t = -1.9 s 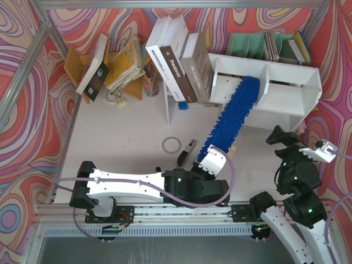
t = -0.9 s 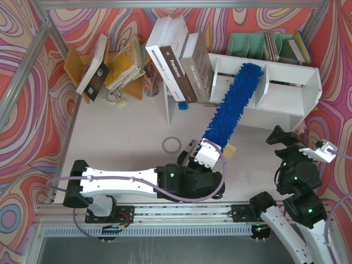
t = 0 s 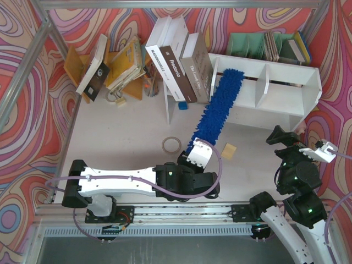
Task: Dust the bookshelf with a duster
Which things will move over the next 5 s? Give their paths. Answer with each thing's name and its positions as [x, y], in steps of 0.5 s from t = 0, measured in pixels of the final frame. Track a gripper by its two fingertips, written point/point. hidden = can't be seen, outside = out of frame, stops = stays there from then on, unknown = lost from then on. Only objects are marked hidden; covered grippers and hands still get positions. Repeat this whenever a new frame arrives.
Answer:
blue microfiber duster: [215, 117] [231, 116] [249, 118] [269, 126] [259, 126] [271, 126] [269, 132] [266, 137] [271, 123] [274, 117] [269, 125]
robot's left gripper: [189, 166]/[195, 169] [200, 167]/[206, 171] [208, 165]/[214, 168] [228, 176]/[233, 180] [224, 171]/[229, 175] [234, 171]/[239, 175] [234, 174]/[239, 179] [227, 180]/[232, 184] [231, 168]/[236, 173] [237, 159]/[242, 164] [226, 169]/[231, 174]
robot's right gripper: [279, 126]/[297, 139] [279, 126]/[297, 139] [286, 124]/[303, 138] [296, 115]/[312, 131] [295, 116]/[312, 132] [293, 115]/[310, 131] [297, 115]/[315, 131] [296, 115]/[313, 132] [296, 116]/[313, 132] stops

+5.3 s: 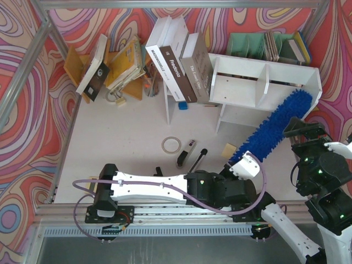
blue microfiber duster: [267, 131] [268, 113] [261, 119] [271, 124] [266, 123] [261, 119] [259, 113] [256, 90] [264, 112] [258, 123] [254, 134]
robot's left gripper: [228, 175]/[233, 180] [236, 161]/[241, 164] [229, 167]/[235, 171] [236, 170]/[241, 174] [231, 170]/[237, 174] [231, 165]/[237, 169] [230, 159]/[236, 163] [223, 152]/[230, 155] [230, 164]/[236, 167] [224, 172]/[229, 176] [208, 173]/[212, 178]

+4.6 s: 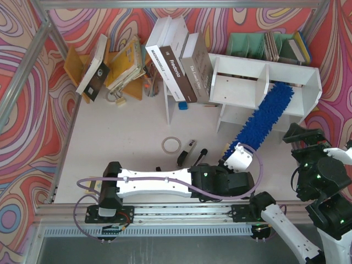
blue microfiber duster: [257, 125] [253, 136] [265, 146] [266, 142] [263, 141] [258, 146] [260, 142] [252, 156] [247, 150] [233, 140] [214, 135]
robot's left gripper: [222, 174]/[227, 178] [207, 172]/[211, 177] [213, 162]/[215, 168] [216, 152]/[218, 157] [213, 156]/[215, 161] [208, 160]/[210, 165] [210, 158]/[212, 163] [205, 168]/[206, 174] [206, 166]/[208, 172] [188, 163]/[191, 168] [162, 165]/[167, 170]
robot's right gripper: [294, 124]/[310, 141] [293, 120]/[310, 137] [285, 109]/[306, 124] [276, 111]/[298, 124] [270, 120]/[292, 132] stops

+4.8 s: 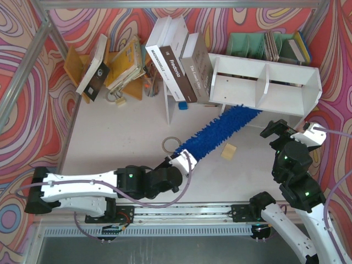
blue microfiber duster: [216, 134] [212, 137] [208, 140] [228, 129] [233, 132] [233, 133] [221, 128] [234, 133] [253, 144] [252, 143] [255, 140]
robot's left gripper: [173, 163]/[176, 168] [161, 170]/[165, 174] [167, 175]/[171, 179] [196, 164]/[201, 168] [220, 171]/[223, 175] [198, 167]/[203, 171] [195, 164]/[200, 167] [203, 166]/[208, 170] [219, 175]/[223, 180] [217, 170]/[221, 174] [218, 171]/[222, 175]

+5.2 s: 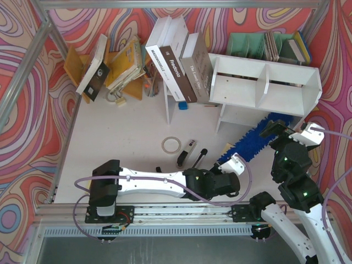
blue microfiber duster: [251, 142] [250, 138] [246, 134] [222, 130] [221, 129] [225, 130] [221, 133] [228, 137] [228, 139] [223, 137] [247, 154]
robot's left gripper: [215, 173]/[219, 178] [213, 172]/[217, 176] [212, 167]/[217, 171] [192, 165]/[197, 168] [198, 166]/[203, 169] [198, 167]/[203, 170] [193, 172]/[198, 175] [201, 176]/[205, 180] [197, 176]/[202, 180] [195, 173]/[200, 176] [210, 182]/[213, 187]

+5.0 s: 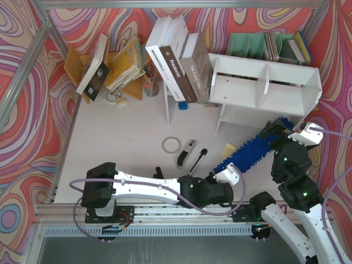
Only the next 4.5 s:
blue microfiber duster: [248, 155] [252, 170] [255, 156] [251, 158] [232, 143] [217, 141] [223, 142] [233, 145] [232, 145] [239, 144]
robot's left gripper: [210, 183]/[213, 187] [205, 186]/[207, 192] [209, 176]/[212, 181] [204, 180]/[207, 185] [196, 173]/[200, 177] [187, 176]/[192, 179] [191, 176]/[196, 180] [212, 177]/[216, 181] [201, 175]/[205, 179] [206, 173]/[209, 177]

